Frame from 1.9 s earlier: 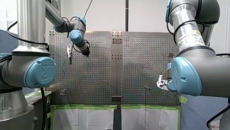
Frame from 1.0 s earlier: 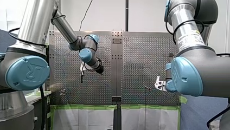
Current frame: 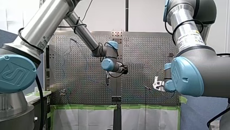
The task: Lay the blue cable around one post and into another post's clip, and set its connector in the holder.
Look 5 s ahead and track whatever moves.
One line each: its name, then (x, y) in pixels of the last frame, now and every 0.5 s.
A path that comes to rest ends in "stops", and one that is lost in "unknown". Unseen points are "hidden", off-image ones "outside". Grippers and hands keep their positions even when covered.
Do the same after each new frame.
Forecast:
robot's left gripper: (127, 70) (128, 78) (130, 79) (129, 83) (123, 97) (124, 104) (123, 111) (124, 110) (123, 104) (123, 103) (123, 101)

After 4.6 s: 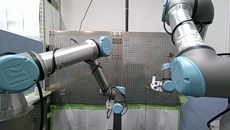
robot's left gripper: (123, 102) (122, 101) (122, 101) (124, 99) (123, 99) (123, 99) (126, 99) (132, 97) (134, 94) stops
robot's right gripper: (164, 88) (163, 88) (163, 88) (163, 88) (163, 88) (163, 89) (165, 89) (169, 88) (172, 86) stops

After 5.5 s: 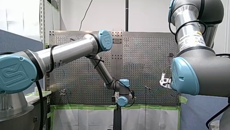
robot's left gripper: (133, 93) (132, 93) (132, 92) (133, 91) (131, 90) stops

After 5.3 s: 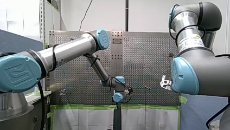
robot's left gripper: (132, 90) (133, 89) (132, 91) (132, 91) (132, 90) (133, 91) (135, 94) (132, 95) (129, 89) (134, 88) (137, 85)

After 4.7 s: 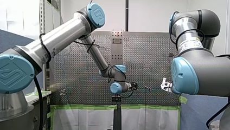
robot's left gripper: (137, 86) (136, 86) (137, 86) (136, 87) (138, 87) (138, 87) (134, 89) (129, 89) stops

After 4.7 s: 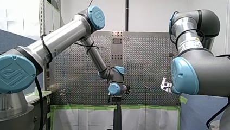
blue cable: (109, 85) (108, 84) (108, 84) (108, 84) (108, 84) (108, 84) (108, 84) (108, 83) (108, 81) (108, 78) (108, 76)
robot's left gripper: (129, 89) (130, 88) (127, 81) (124, 77) (120, 74) (115, 69) (108, 65) (103, 73) stops
robot's right gripper: (172, 89) (172, 89) (171, 89) (171, 89) (171, 89) (170, 89) (170, 89) (170, 87) (168, 79) (168, 72) (166, 62)

